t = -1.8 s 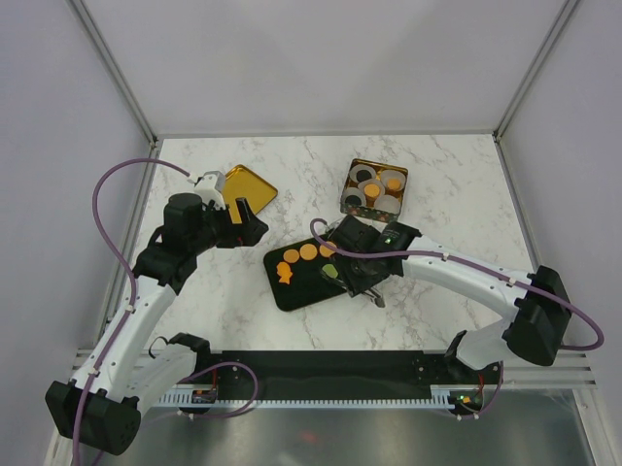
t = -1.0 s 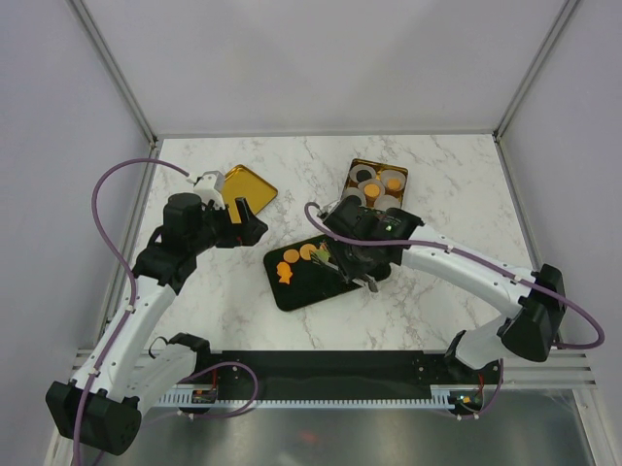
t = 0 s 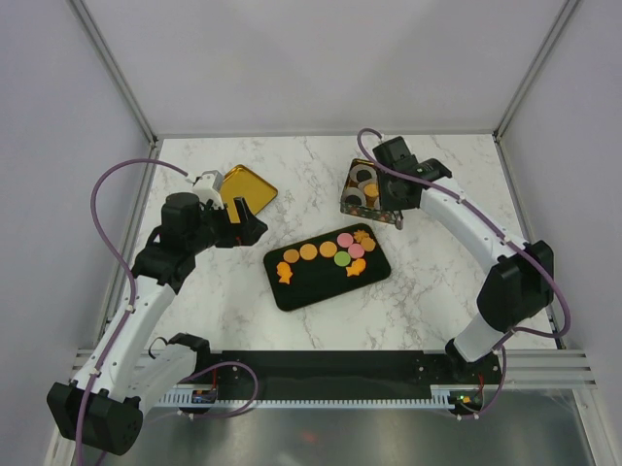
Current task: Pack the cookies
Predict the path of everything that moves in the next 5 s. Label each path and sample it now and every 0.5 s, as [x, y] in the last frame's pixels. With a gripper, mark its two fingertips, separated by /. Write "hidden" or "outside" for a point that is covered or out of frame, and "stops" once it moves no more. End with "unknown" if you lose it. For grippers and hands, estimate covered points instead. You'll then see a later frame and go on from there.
metal tongs: [394, 198] [395, 202] [396, 206] [399, 208] [400, 207] [403, 205] [437, 206] [446, 217] stops
robot's left gripper: [237, 226]/[265, 226] [237, 226]/[265, 226] [237, 226]/[265, 226] [237, 226]/[265, 226] [237, 226]/[265, 226] [237, 226]/[265, 226] [241, 228]/[269, 227] [244, 230]/[271, 228] [242, 236]/[270, 228] [222, 218]/[242, 201] [212, 221]/[229, 204]
robot's right gripper: [387, 207]/[398, 206] [392, 220]/[403, 219] [391, 221]/[402, 220] [391, 220]/[405, 219] [393, 221]/[407, 219] [393, 220]/[410, 219] [442, 200]/[458, 206] [432, 229]/[450, 238] [429, 229]/[457, 243] [396, 207]/[424, 214] [387, 211]/[415, 216]

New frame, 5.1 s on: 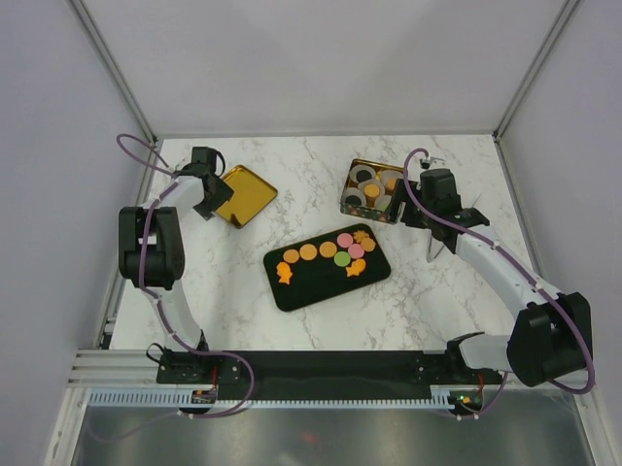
decorated tin lid with gold inside: [245, 196] [245, 196] [247, 188] [261, 176] [313, 191] [318, 184] [324, 177] [333, 155] [334, 157] [337, 159] [342, 154]
robot's left gripper: [213, 215]/[227, 200] [216, 217]/[225, 208] [221, 202]/[221, 202] [229, 184]/[229, 184] [282, 195]/[282, 195] [295, 199]/[295, 199] [287, 177]/[311, 179] [316, 191]/[339, 213] [328, 175]/[347, 198] [342, 170]/[350, 183] [353, 172]/[354, 174]
robot's right gripper: [387, 211]/[414, 216] [384, 212]/[411, 216] [380, 210]/[407, 215] [359, 197]/[386, 200] [342, 195]/[366, 197] [344, 190]/[347, 191] [343, 174]/[344, 174] [354, 149]/[356, 150] [354, 153]/[355, 154] [357, 156]/[359, 157] [361, 152]/[363, 153]

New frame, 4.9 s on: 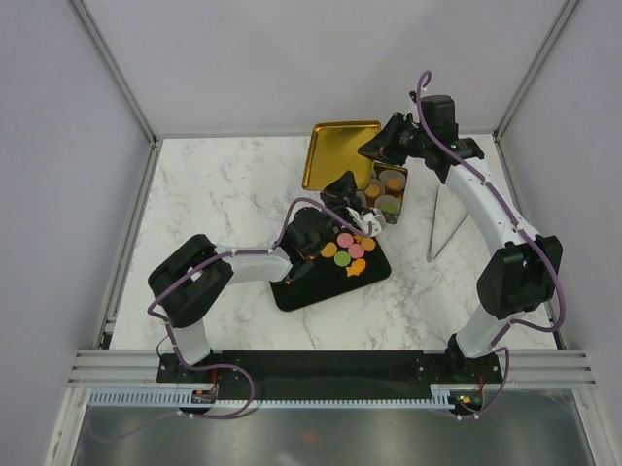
decorated tin lid with gold inside: [341, 155] [347, 148] [358, 126] [367, 154] [375, 174] [374, 176] [372, 178] [368, 177] [366, 178] stops
square cookie tin: [374, 191] [374, 191] [374, 191] [374, 191] [374, 191] [374, 191] [372, 190] [366, 187] [363, 186] [359, 186] [358, 186]
robot's left gripper: [352, 171]/[353, 174] [358, 159]/[360, 162] [361, 130]/[363, 133] [365, 143]/[366, 143] [372, 161]/[373, 160] [372, 162]/[372, 161] [371, 166]/[371, 164] [364, 163]/[364, 160] [359, 166]/[360, 156] [347, 166]/[348, 155] [333, 167]/[334, 156]
robot's right gripper: [360, 152]/[362, 153] [364, 134]/[387, 144] [401, 111]/[432, 124] [392, 146]/[420, 157] [384, 166]/[410, 176] [382, 172]/[407, 182] [382, 177]/[406, 187] [376, 174]/[399, 184] [376, 175]/[398, 185] [374, 177]/[396, 187] [372, 179]/[393, 189]

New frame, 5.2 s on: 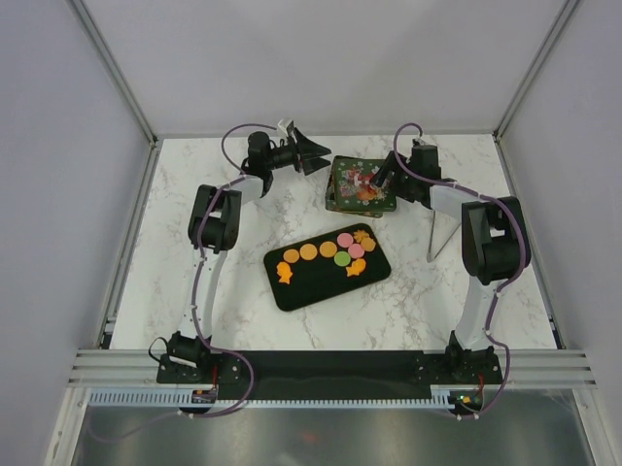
robot's left gripper: [329, 162]/[330, 152] [326, 173]/[327, 162] [323, 177]/[327, 167] [327, 183]/[334, 173] [328, 183]/[336, 174] [328, 184]/[336, 175] [329, 189]/[337, 180] [329, 197]/[337, 188] [355, 216]/[365, 208] [353, 200]/[362, 192] [332, 216]/[344, 208]
robot's right gripper: [371, 181]/[392, 192] [369, 181]/[389, 191] [366, 178]/[386, 190] [365, 175]/[387, 186] [363, 175]/[387, 182] [362, 175]/[386, 181] [361, 177]/[386, 182] [359, 177]/[383, 181] [356, 166]/[381, 166] [355, 158]/[382, 158] [368, 147]/[395, 149]

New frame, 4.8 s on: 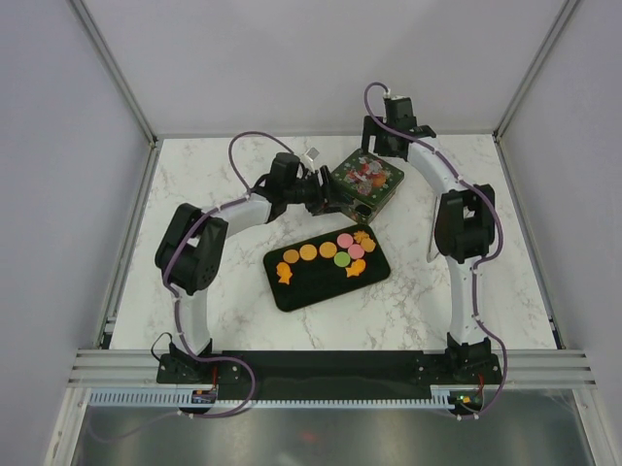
decorated tin lid with gold inside: [367, 178] [365, 178] [364, 181] [364, 185] [367, 186] [371, 184] [367, 182] [366, 182] [375, 184] [372, 189] [369, 190]
robot's left gripper: [340, 208]/[351, 201] [333, 213]/[345, 205] [337, 212]/[349, 205] [343, 210]/[354, 201] [343, 209]/[354, 200] [342, 197]/[353, 187] [339, 193]/[348, 185] [340, 193]/[347, 187] [352, 200]/[359, 195] [356, 203]/[362, 199] [354, 212]/[358, 209]
robot's right gripper: [364, 150]/[392, 152] [367, 154]/[391, 156] [356, 162]/[378, 163] [352, 170]/[374, 167] [357, 172]/[379, 169] [368, 173]/[391, 172] [367, 175]/[390, 175] [366, 174]/[391, 174] [364, 164]/[390, 162] [351, 177]/[377, 173] [352, 178]/[370, 176]

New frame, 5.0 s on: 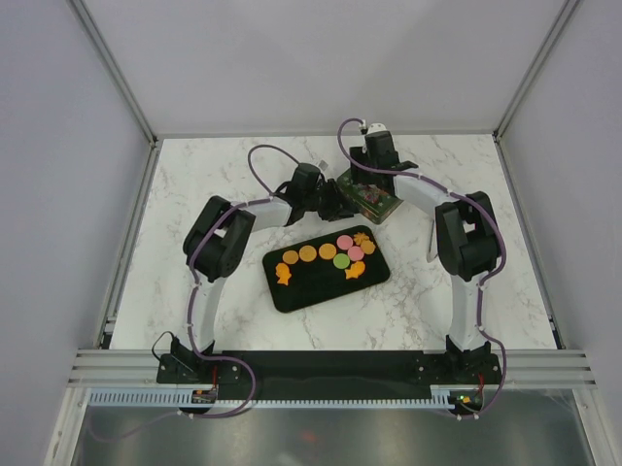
square cookie tin: [369, 194] [370, 194] [370, 194] [370, 194] [371, 194] [371, 194] [372, 195] [370, 196] [367, 198] [362, 201] [359, 201]
robot's left gripper: [353, 214]/[357, 211] [333, 203]/[348, 192] [332, 192]/[350, 180] [335, 189]/[347, 180] [335, 189]/[347, 181] [335, 189]/[346, 181] [334, 190]/[343, 184] [331, 192]/[338, 187] [326, 197]/[331, 192] [325, 198]/[329, 194] [323, 198]/[325, 194]
robot's right gripper: [352, 178]/[369, 176] [348, 177]/[362, 176] [351, 177]/[360, 177] [354, 178]/[360, 179] [354, 179]/[359, 179] [355, 184]/[359, 184] [354, 182]/[356, 182] [342, 175]/[342, 175] [335, 170]/[335, 170] [324, 183]/[324, 183] [323, 182]/[323, 182]

